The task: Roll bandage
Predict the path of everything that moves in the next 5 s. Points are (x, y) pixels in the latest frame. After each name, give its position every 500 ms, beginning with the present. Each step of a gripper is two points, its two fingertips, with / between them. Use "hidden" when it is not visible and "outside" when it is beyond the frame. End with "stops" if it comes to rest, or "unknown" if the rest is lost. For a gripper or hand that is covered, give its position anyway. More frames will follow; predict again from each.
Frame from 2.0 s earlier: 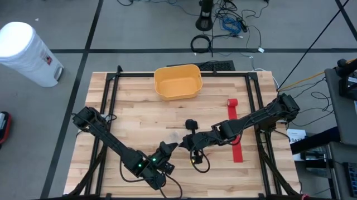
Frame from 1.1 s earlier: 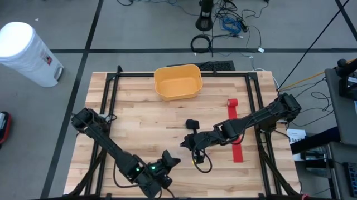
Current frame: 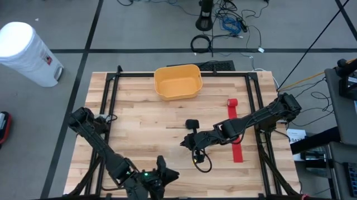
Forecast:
clear plastic bag: (180, 149) (181, 151) (183, 152) (185, 154) (185, 152) (185, 151) (186, 144) (188, 136) (190, 129) (188, 132) (186, 135)
robot's left gripper: (180, 173)/(179, 176) (177, 144)/(179, 148) (185, 162)/(185, 167) (182, 152)/(183, 157) (181, 150)/(181, 155) (180, 147)/(181, 151) (181, 145)/(181, 145) (180, 130)/(180, 130) (179, 132)/(179, 132) (179, 132)/(179, 132) (175, 124)/(175, 124)
robot's right gripper: (181, 144)/(181, 144) (180, 146)/(180, 146) (184, 153)/(184, 153) (184, 154)/(184, 154) (183, 153)/(183, 153) (183, 153)/(183, 153) (183, 147)/(182, 146) (188, 143)/(188, 138) (185, 141)/(185, 135) (187, 142)/(187, 139) (188, 151)/(187, 148)

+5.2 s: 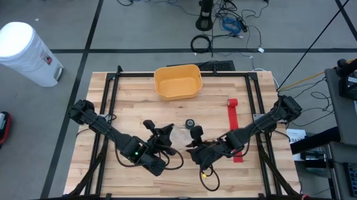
clear plastic bag: (185, 137) (185, 134) (185, 131) (185, 127) (182, 122) (176, 124) (173, 126) (175, 129) (173, 128) (171, 124) (171, 125)
robot's left gripper: (173, 123)/(174, 123) (170, 120)/(170, 120) (172, 123)/(172, 123) (171, 121)/(171, 121) (167, 121)/(167, 121) (157, 119)/(157, 119) (157, 122)/(157, 122) (164, 134)/(164, 134) (165, 128)/(165, 128) (154, 119)/(154, 119) (155, 125)/(155, 125)
robot's right gripper: (187, 150)/(186, 148) (187, 155)/(185, 150) (184, 150)/(183, 144) (188, 142)/(188, 137) (193, 137)/(193, 131) (196, 135)/(196, 129) (187, 129)/(187, 123) (181, 127)/(180, 122) (185, 132)/(185, 127) (187, 136)/(186, 130) (174, 138)/(174, 132)

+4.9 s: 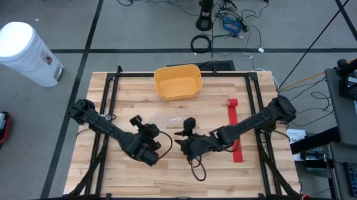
robot's left gripper: (153, 124)/(153, 124) (156, 127)/(156, 127) (156, 127)/(156, 127) (162, 129)/(163, 132) (166, 130)/(167, 134) (167, 127)/(169, 131) (167, 125)/(169, 129) (168, 126)/(168, 126) (165, 117)/(165, 118) stops
robot's right gripper: (175, 139)/(175, 133) (171, 134)/(171, 129) (172, 131)/(171, 128) (172, 130)/(172, 130) (173, 130)/(173, 130) (172, 130)/(172, 130) (173, 130)/(173, 130) (173, 131)/(173, 131) (172, 135)/(172, 135) (173, 136)/(173, 135) (180, 141)/(179, 137)

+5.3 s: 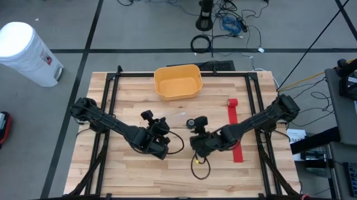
clear plastic bag: (174, 121) (174, 120) (173, 119) (173, 119) (174, 119) (174, 120) (174, 120) (170, 117) (165, 114) (164, 112) (167, 111)
dark green bandage roll: (191, 123) (191, 123) (191, 123) (191, 123) (190, 126) (181, 136) (179, 123) (179, 124) (178, 125) (178, 128) (177, 128)
robot's right gripper: (192, 136)/(191, 131) (191, 126)/(191, 121) (191, 128)/(191, 123) (191, 128)/(191, 124) (191, 129)/(191, 128) (181, 140)/(181, 139) (179, 128)/(179, 127) (176, 127)/(176, 127) (179, 128)/(179, 127) (178, 131)/(178, 130) (179, 133)/(178, 133)

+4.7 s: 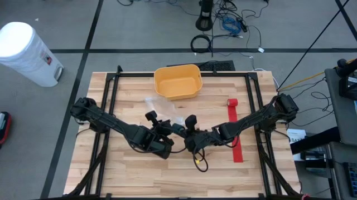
clear plastic bag: (165, 112) (169, 111) (173, 115) (176, 117) (177, 119) (179, 121) (179, 122) (179, 121) stops
robot's left gripper: (169, 119)/(170, 120) (171, 120)/(171, 120) (174, 121)/(174, 121) stops

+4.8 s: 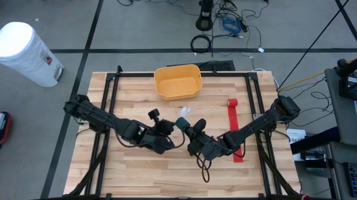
clear plastic bag: (178, 118) (178, 118) (168, 111) (166, 112) (165, 113) (175, 122) (186, 134) (184, 131) (178, 120) (178, 119) (184, 128)
dark green bandage roll: (182, 124) (180, 130) (179, 121) (177, 123) (176, 123) (179, 128) (181, 136) (183, 133) (182, 126) (182, 126) (184, 132)
robot's left gripper: (175, 123)/(175, 123) (174, 121)/(174, 121) (177, 127)/(177, 127) (178, 133)/(178, 133) (177, 133)/(177, 133) (176, 129)/(176, 130) (176, 132)/(176, 132) (177, 129)/(177, 129) (179, 126)/(179, 126) (179, 129)/(180, 129) (181, 132)/(181, 132)
robot's right gripper: (183, 127)/(183, 127) (180, 133)/(180, 132) (179, 125)/(179, 125) (177, 125)/(178, 124) (175, 130)/(176, 127) (180, 132)/(182, 126) (188, 142)/(189, 136) (185, 137)/(185, 137) (183, 127)/(183, 127) (181, 125)/(181, 125) (183, 130)/(183, 130)

